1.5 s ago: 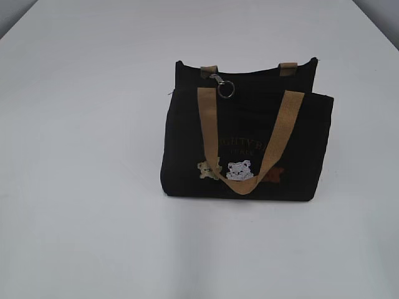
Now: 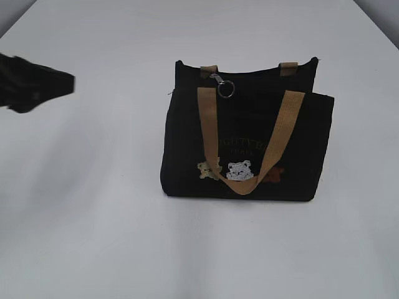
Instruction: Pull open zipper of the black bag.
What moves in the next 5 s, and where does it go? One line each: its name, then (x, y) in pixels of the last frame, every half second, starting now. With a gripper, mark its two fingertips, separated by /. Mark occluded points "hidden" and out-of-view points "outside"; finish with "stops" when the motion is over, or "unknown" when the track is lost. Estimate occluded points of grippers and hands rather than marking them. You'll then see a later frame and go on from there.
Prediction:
metal zipper pull with ring: (223, 86) (223, 86) (222, 87) (222, 87) (222, 87) (276, 72) (307, 87) stops
robot's left gripper: (47, 75)/(65, 81) (151, 113)/(159, 128) (193, 129)/(194, 132) (193, 129)/(194, 131) (193, 129)/(194, 131) (193, 129)/(194, 132) (184, 128)/(194, 138) (131, 148)/(148, 149) outside outside outside
robot's right gripper: outside outside outside (266, 64)/(278, 48) (217, 99)/(222, 80) (279, 67)/(288, 60) (317, 94)/(339, 97) outside outside stops

